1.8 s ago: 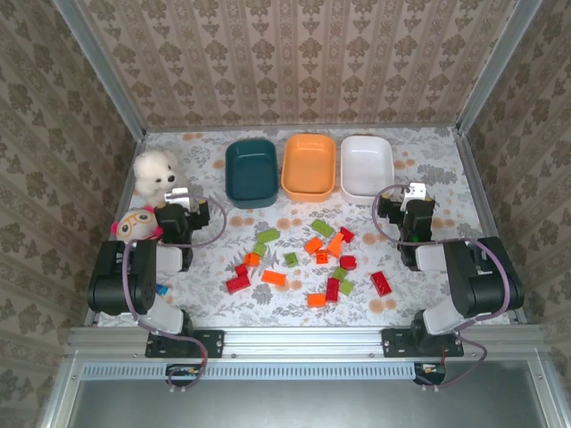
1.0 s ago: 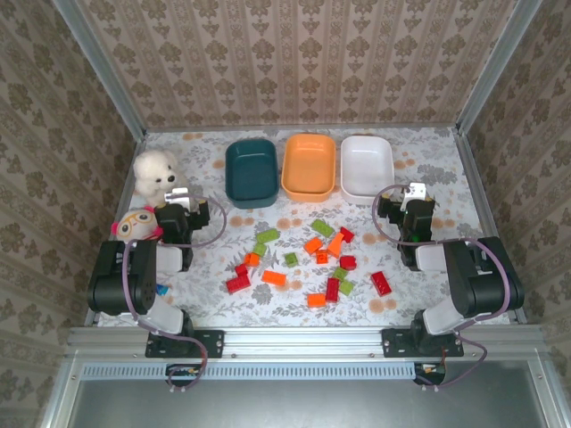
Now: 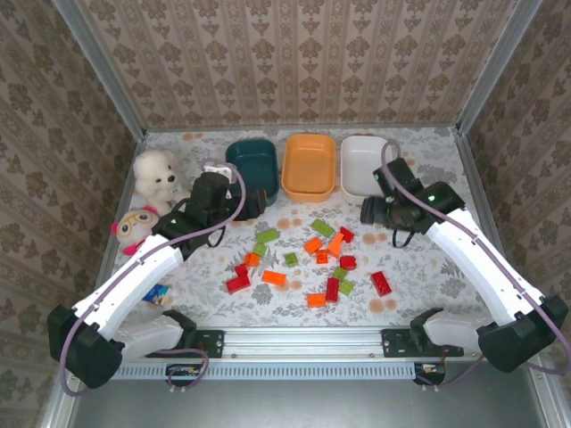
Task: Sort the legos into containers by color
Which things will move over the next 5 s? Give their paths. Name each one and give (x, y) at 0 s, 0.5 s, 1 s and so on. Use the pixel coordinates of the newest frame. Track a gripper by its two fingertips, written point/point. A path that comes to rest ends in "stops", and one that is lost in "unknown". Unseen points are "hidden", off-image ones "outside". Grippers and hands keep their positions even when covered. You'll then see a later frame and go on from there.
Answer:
long red brick: (381, 284) (381, 284) (381, 284) (380, 284) (366, 212) (365, 179) stops
robot's left gripper: (226, 197)/(258, 195) (250, 224)/(278, 229) (249, 226)/(278, 230) (262, 229)/(287, 234) (274, 216)/(298, 220) (258, 186)/(285, 179) (256, 189)/(282, 183) (248, 208)/(277, 205) (252, 228)/(280, 227) (259, 228)/(274, 242) (259, 228)/(271, 240)
robot's right gripper: (370, 214)/(399, 219) (371, 276)/(399, 278) (372, 284)/(391, 285) (373, 284)/(384, 285) (360, 212)/(371, 214) (361, 172)/(369, 174) (358, 173)/(376, 178) (339, 142)/(364, 147) (327, 230)/(351, 228) stops

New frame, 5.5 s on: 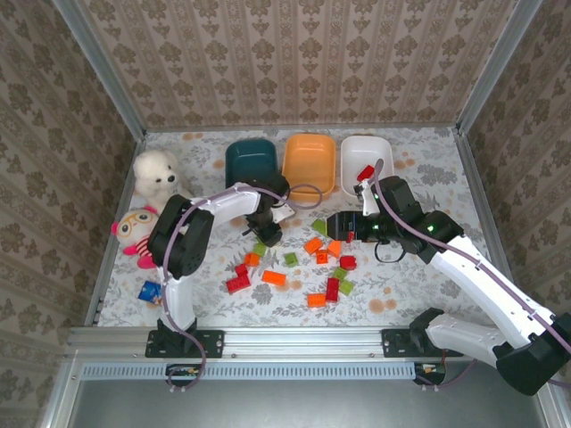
long green brick: hidden hidden (242, 171) (243, 182) (243, 189) stops
small orange brick: (252, 259) (252, 259) (252, 259) (252, 259) (252, 259) (252, 259) (252, 259) (252, 259) (252, 259) (252, 261) (269, 230)
robot's left gripper: (263, 235)/(270, 243) (270, 220)/(277, 226) (241, 168)/(249, 170) (240, 183)/(247, 184) (236, 188)/(251, 189) (225, 168)/(248, 163) (193, 223)/(216, 212) (177, 242)/(200, 229) (177, 244)/(200, 234) stops
robot's right gripper: (328, 227)/(352, 227) (329, 224)/(353, 224) (320, 215)/(344, 216) (316, 212)/(340, 213) (315, 212)/(339, 213) (295, 227)/(319, 220) (263, 259)/(286, 251) (243, 262)/(263, 264) (244, 256)/(261, 258) (247, 259)/(261, 261) (251, 256)/(261, 258)

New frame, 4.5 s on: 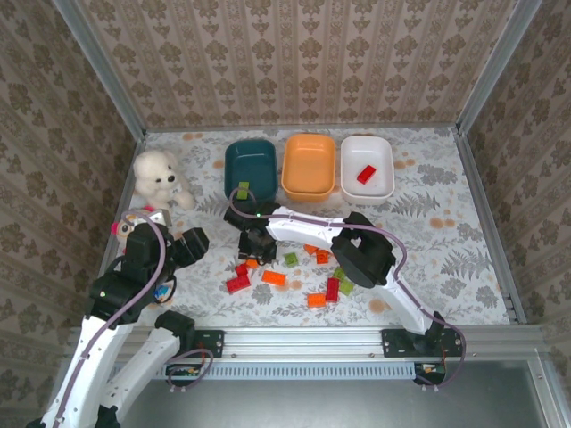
small orange brick: (252, 261) (269, 230) (286, 199) (303, 169) (302, 175) (300, 182) (300, 184) (300, 184) hidden hidden hidden
robot's left gripper: (177, 244)/(200, 234) (181, 246)/(204, 236) (220, 236)/(241, 230) (239, 207)/(260, 201) (239, 204)/(261, 198) (236, 208)/(257, 202) (229, 220)/(250, 215) (297, 247)/(313, 256) (316, 240)/(333, 248) (309, 228)/(329, 223) (312, 233)/(328, 221)
robot's right gripper: (247, 259)/(261, 261) (251, 256)/(261, 258) (286, 192)/(295, 195) (302, 166)/(309, 168) (296, 179)/(309, 183) (299, 139)/(316, 143) (302, 194)/(322, 192) (357, 221)/(378, 221) (382, 222)/(403, 226) stops

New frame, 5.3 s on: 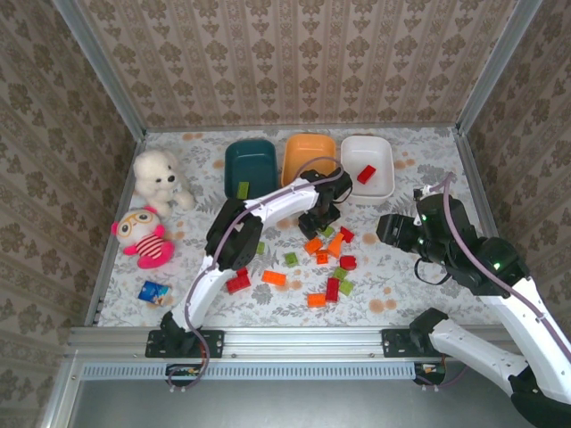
long green brick: (322, 227) (314, 231) (306, 235) (274, 200) (252, 183) (254, 189) stops
rectangular orange brick: (312, 245) (308, 250) (304, 254) stops
robot's left gripper: (312, 235)/(326, 224) (313, 233)/(321, 226) (300, 236)/(307, 231) (249, 189)/(258, 186) (247, 180)/(255, 180) (248, 190)/(260, 190) (248, 174)/(265, 174) (175, 198)/(194, 187) (152, 248)/(172, 236) (162, 256)/(181, 245) (173, 250)/(191, 241)
robot's right gripper: (382, 223)/(403, 228) (382, 224)/(403, 228) (381, 224)/(402, 228) (336, 218)/(354, 220) (316, 213)/(333, 214) (315, 213)/(332, 215) (308, 216)/(326, 215) (247, 275)/(266, 261) (231, 278)/(251, 267) (232, 273)/(247, 265) (241, 269)/(250, 265)

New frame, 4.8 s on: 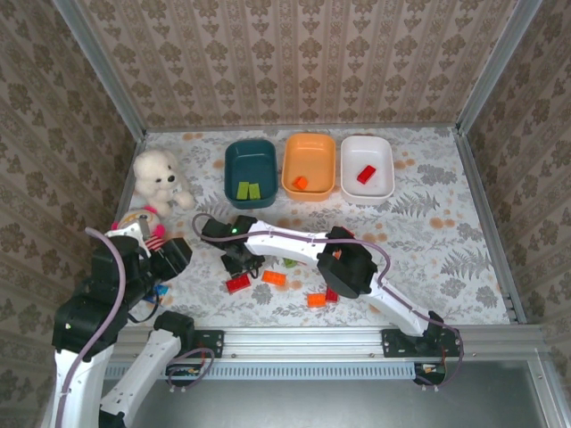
orange sloped brick: hidden (335, 244) (335, 244) (335, 244) (335, 244) (335, 244) (335, 244) (335, 244) (328, 238) (314, 208) (311, 193)
robot's left gripper: (166, 253)/(185, 243) (198, 238)/(215, 231) (257, 211)/(274, 209) (266, 201)/(283, 198) (265, 200)/(283, 198) (284, 213)/(301, 216) (325, 227)/(342, 235) (326, 236)/(341, 245) (330, 242)/(336, 246) (309, 190)/(316, 192) (314, 174)/(320, 176)
robot's right gripper: (239, 272)/(250, 267) (266, 227)/(276, 225) (358, 178)/(367, 181) (351, 188)/(361, 190) (349, 174)/(365, 178) (350, 177)/(369, 181) (371, 227)/(391, 231) (374, 230)/(395, 235) (372, 229)/(393, 234) (366, 223)/(387, 228) (360, 218)/(381, 223)

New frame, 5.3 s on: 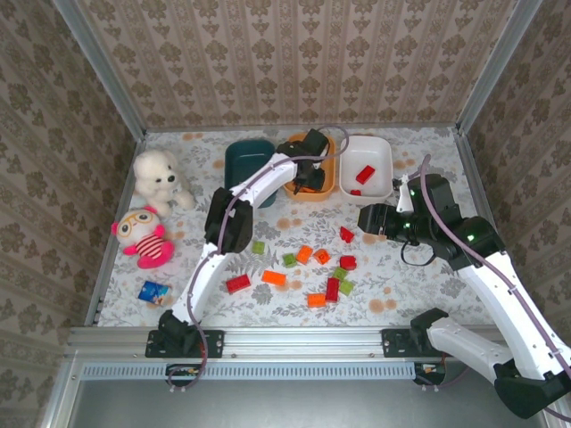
long red brick: (237, 284) (237, 284) (237, 284) (237, 284) (237, 284) (237, 284) hidden (294, 190) (332, 187) (352, 186) (348, 186)
robot's left gripper: (307, 183)/(316, 185) (301, 175)/(318, 180) (225, 159)/(245, 151) (172, 214)/(191, 201) (159, 236)/(180, 223) (157, 237)/(178, 224) (162, 237)/(181, 226) (212, 220)/(231, 213) (259, 207)/(277, 204) (261, 205)/(279, 202) (266, 207)/(285, 208)
robot's right gripper: (360, 218)/(381, 223) (358, 218)/(378, 223) (294, 246)/(314, 234) (254, 290)/(258, 264) (240, 295)/(240, 268) (235, 290)/(235, 279) (240, 268)/(242, 259) (318, 179)/(326, 175) (349, 179)/(357, 179) (347, 182)/(357, 182) (345, 171)/(362, 173)

